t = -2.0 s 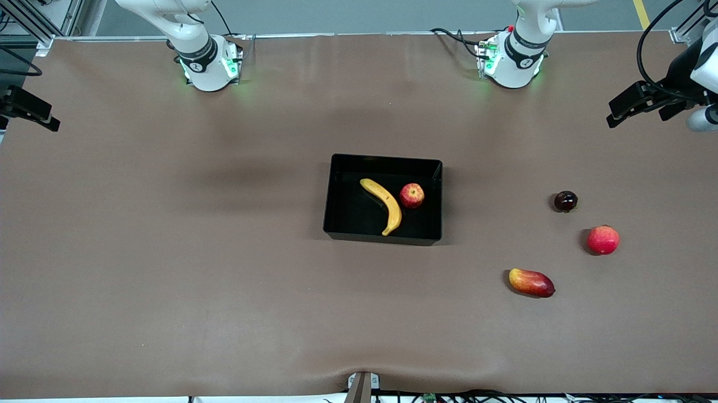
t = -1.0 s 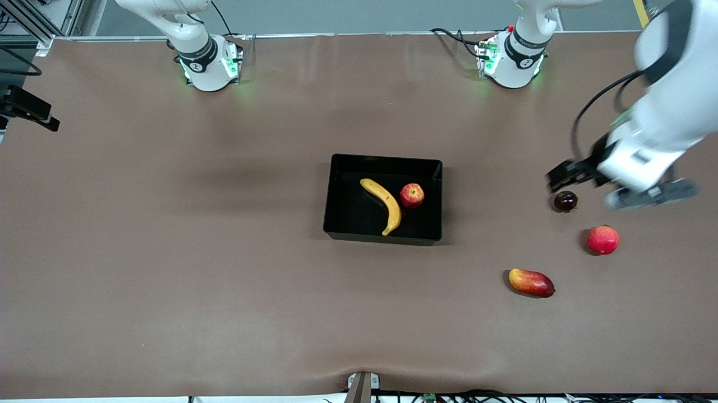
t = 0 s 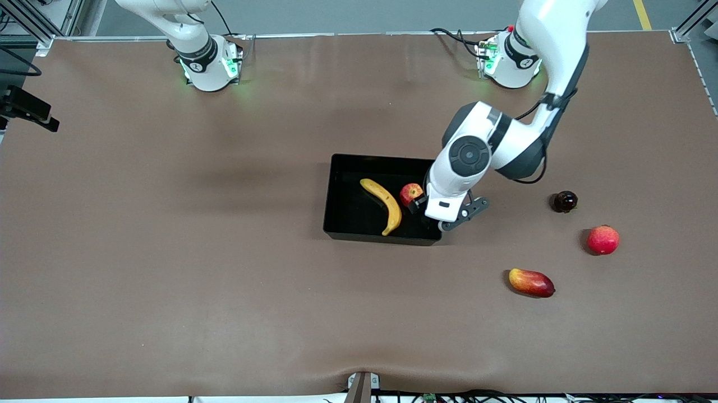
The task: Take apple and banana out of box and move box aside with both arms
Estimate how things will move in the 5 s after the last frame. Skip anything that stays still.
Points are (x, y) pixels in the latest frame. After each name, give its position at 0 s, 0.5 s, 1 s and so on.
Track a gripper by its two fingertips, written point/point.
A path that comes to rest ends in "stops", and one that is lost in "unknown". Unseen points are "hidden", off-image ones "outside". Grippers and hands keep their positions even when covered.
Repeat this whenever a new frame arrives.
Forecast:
red-yellow apple: (412, 196) hidden hidden (412, 196) hidden hidden (498, 216) (562, 227) (572, 239) (554, 241) (548, 242)
robot's left gripper: (417, 207)/(444, 191) (401, 211)/(422, 190) (400, 210)/(421, 190) (405, 205)/(425, 184) (406, 201)/(421, 187) (418, 210)/(435, 192) (500, 229)/(518, 209) (560, 236)/(579, 219) (570, 248)/(586, 233) (550, 249)/(567, 235) (547, 253)/(572, 236)

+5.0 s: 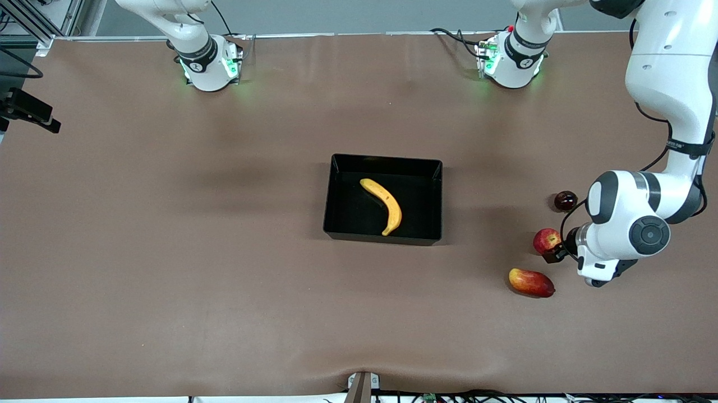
yellow banana: (386, 205) (386, 205) (386, 205) (386, 205) (386, 205) (385, 206) (384, 207) (382, 208) (375, 214) (364, 225) (362, 227)
black box: (384, 199) (384, 199) (384, 199) (384, 199) (384, 199) (384, 199) (384, 199) (384, 199) (381, 207) (376, 221) (374, 224)
robot's left gripper: (547, 254)/(572, 237) (501, 237)/(532, 222) (409, 192)/(443, 184) (364, 189)/(395, 186) (360, 194)/(389, 191) (358, 196)/(385, 192) (357, 200)/(386, 197) (353, 194)/(379, 192) (356, 193)/(370, 191) (356, 199)/(366, 197) (355, 199)/(366, 197)
robot's right gripper: (8, 127)/(57, 128) (9, 127)/(57, 129) (11, 129)/(60, 131) (13, 130)/(60, 132) (13, 130)/(61, 132) (15, 132)/(62, 134) (30, 137)/(76, 137) (38, 135)/(82, 135) (50, 138)/(94, 137) (66, 139)/(106, 136) (77, 139)/(115, 136)

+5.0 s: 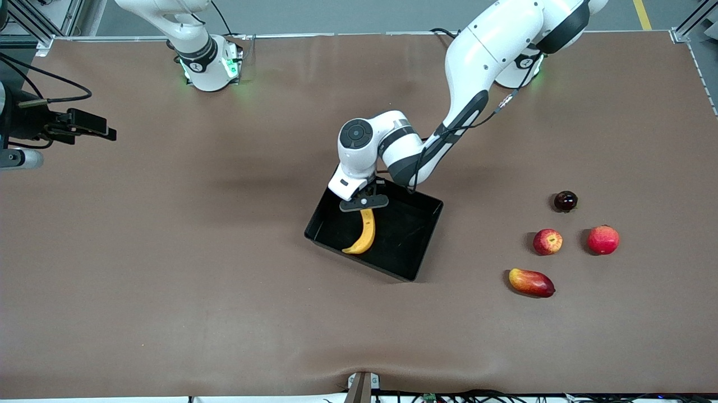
yellow banana: (362, 227) (364, 228) (380, 228) (404, 231) (503, 258) (563, 265) (595, 283) (598, 292) (585, 284) (582, 276) (582, 273)
black box: (375, 224) (372, 225) (372, 225) (372, 225) (372, 225) (372, 225) (372, 225) (372, 225) (369, 220) (319, 221) (242, 217)
robot's left gripper: (355, 199)/(366, 197) (354, 201)/(365, 199) (354, 196)/(366, 194) (384, 198)/(398, 194) (474, 221)/(485, 214) (528, 228)/(538, 221) (562, 245)/(573, 238) (580, 254)/(592, 251) (573, 248)/(586, 246) (571, 256)/(603, 252) (585, 255)/(626, 249)
robot's right gripper: (76, 139)/(114, 136) (79, 139)/(117, 136) (80, 139)/(118, 136) (122, 148)/(162, 146) (193, 179)/(229, 176) (274, 190)/(308, 193) (304, 199)/(334, 204) (312, 207)/(325, 209) (314, 210)/(316, 210) (271, 202)/(273, 203) (174, 205)/(176, 205)

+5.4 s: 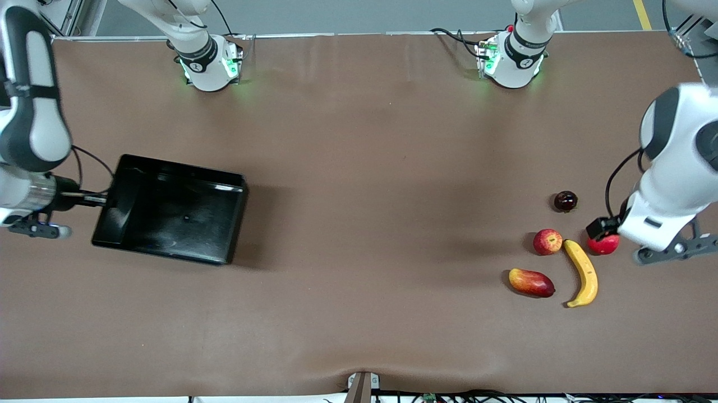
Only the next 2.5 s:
black box: (171, 209) (148, 206) (155, 203) stops
robot's left gripper: (598, 239)/(642, 230) (604, 181)/(651, 169) (604, 153)/(651, 142) stops
robot's right gripper: (113, 203)/(115, 203) (91, 203)/(93, 203) (98, 202)/(105, 202) (53, 233)/(86, 226) (71, 234)/(107, 229) (58, 149)/(101, 150)

